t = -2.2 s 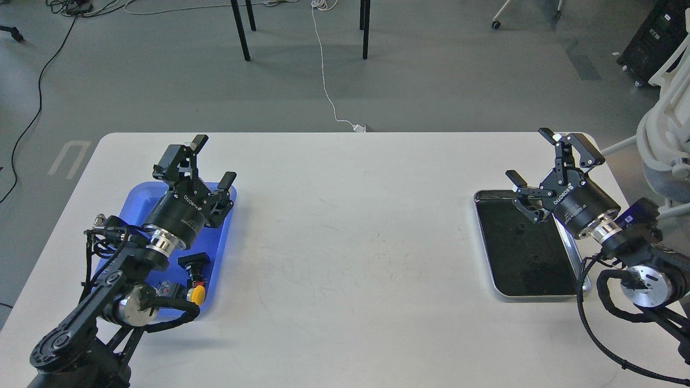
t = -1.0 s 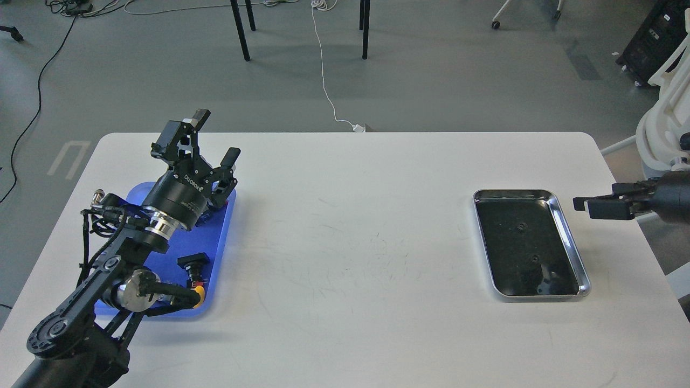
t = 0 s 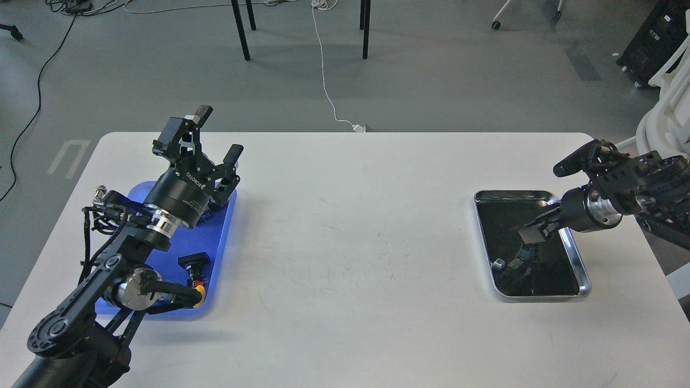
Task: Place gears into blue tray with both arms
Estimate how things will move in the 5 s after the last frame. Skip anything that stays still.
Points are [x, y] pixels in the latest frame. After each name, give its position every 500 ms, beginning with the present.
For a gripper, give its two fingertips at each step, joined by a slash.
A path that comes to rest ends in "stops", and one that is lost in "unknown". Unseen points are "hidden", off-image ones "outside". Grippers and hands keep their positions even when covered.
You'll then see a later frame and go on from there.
small black gear: [522, 227] hidden hidden [522, 227] [519, 222] [471, 213] [358, 232] [349, 249] [346, 261] stops
robot's left gripper: [207, 110]/[238, 145] [206, 108]/[237, 143] [206, 109]/[236, 144] [206, 109]/[236, 144] [206, 107]/[236, 143] [204, 105]/[234, 141] [189, 100]/[221, 137] [187, 102]/[219, 138] [187, 107]/[219, 142] [185, 106]/[217, 141] [216, 116]/[236, 147]
robot's right gripper: [518, 233]/[540, 217] [515, 229]/[537, 213] [518, 235]/[537, 220] [517, 231]/[528, 224] [518, 232]/[523, 228] [478, 193]/[483, 188] [358, 235]/[363, 228] [345, 263]/[349, 255] [342, 274]/[355, 249] [361, 207]/[386, 188] [481, 142]/[473, 179]

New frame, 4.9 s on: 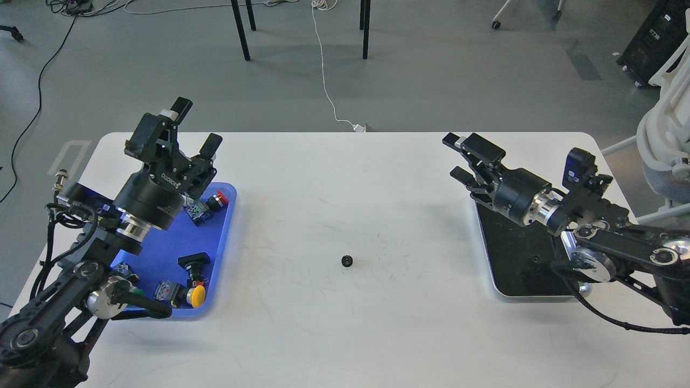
small black gear: [346, 261] [346, 261] [346, 261] [346, 261] [346, 261] [347, 259] [307, 241] [179, 202] [151, 231] [140, 240] [139, 245]
robot's left gripper: [195, 106]/[222, 138] [349, 221]/[326, 206] [363, 265]/[347, 229] [364, 270]/[350, 242] [356, 271]/[345, 249] [352, 262]/[350, 258] [332, 226]/[331, 223] [182, 204]/[179, 201] [153, 230]/[149, 226] [149, 243]/[129, 228] [163, 197]/[131, 181]
robot's right gripper: [459, 138]/[460, 171] [517, 166]/[491, 205] [520, 175]/[494, 213] [522, 173]/[496, 211] stops

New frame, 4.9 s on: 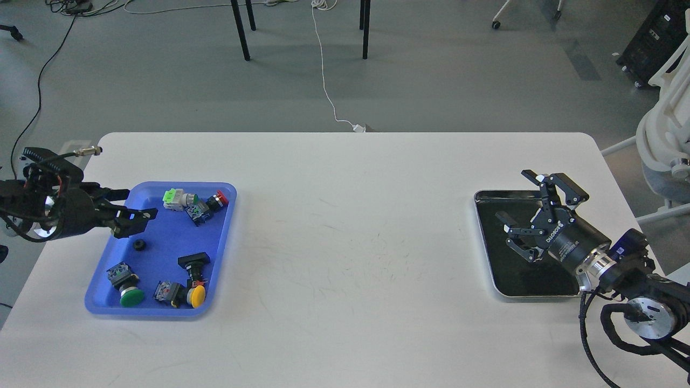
small black gear: hidden [536, 259] [536, 259] [536, 259] [536, 259] hidden hidden [536, 259] [531, 260] [516, 237] [417, 222]
robot's left gripper: [155, 220]/[125, 200] [204, 103]/[198, 130] [194, 129]/[221, 163] [187, 140]/[216, 172] [183, 137]/[213, 170] [185, 138]/[215, 171] [185, 139]/[215, 172] [185, 140]/[214, 173] [185, 140]/[214, 173] [185, 140]/[215, 173] [174, 135]/[205, 167]
robot's right gripper: [524, 172]/[499, 211] [524, 170]/[499, 209] [515, 162]/[498, 202] [509, 220]/[539, 213] [515, 248]/[538, 222] [523, 268]/[543, 243] [527, 274]/[541, 257] [530, 269]/[535, 262] [529, 266]/[534, 259] [508, 236]/[514, 228] [398, 224]/[404, 216]

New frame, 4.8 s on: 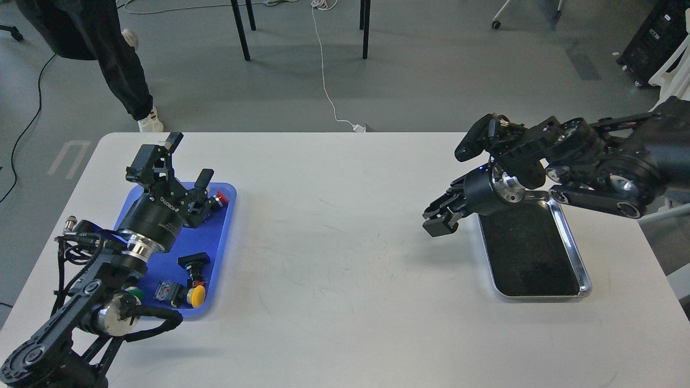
small black gear: [429, 217] [389, 233] [363, 247] [354, 254] [345, 253] [347, 254] [349, 254] hidden hidden hidden [349, 254]
robot's left gripper: [178, 136]/[208, 169] [156, 130]/[189, 163] [153, 130]/[186, 163] [153, 136]/[186, 169] [154, 138]/[187, 171] [148, 132]/[181, 165] [177, 106]/[202, 140] [348, 203]/[326, 190] [381, 252]/[366, 217] [365, 259]/[355, 236] [357, 264]/[348, 244]
robot's right gripper: [431, 221]/[437, 213] [359, 241]/[365, 233] [363, 251]/[369, 243] [355, 263]/[362, 254] [353, 268]/[366, 248] [346, 236]/[370, 212] [435, 130]/[440, 162] [536, 162]/[507, 198] [545, 171]/[516, 207] stops

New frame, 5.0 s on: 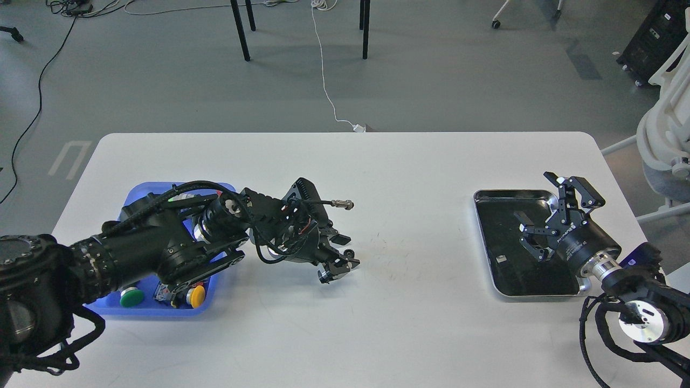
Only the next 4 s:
small black gear: [349, 254] [349, 254] [304, 221] [249, 188] [195, 202] [183, 222] [172, 241] stops
robot's left gripper: [356, 264]/[348, 245] [349, 261]/[345, 253] [353, 255]/[351, 251] [256, 191]/[253, 186] [170, 222]/[166, 218] [176, 238]/[170, 232] [182, 243]/[157, 219] [211, 120]/[183, 120] [175, 76]/[199, 112]
robot's right gripper: [547, 174]/[518, 210] [547, 174]/[518, 210] [547, 174]/[519, 210] [543, 170]/[515, 206] [543, 173]/[514, 208] [544, 172]/[516, 208] [543, 173]/[515, 209] [542, 166]/[513, 202] [535, 145]/[506, 182]

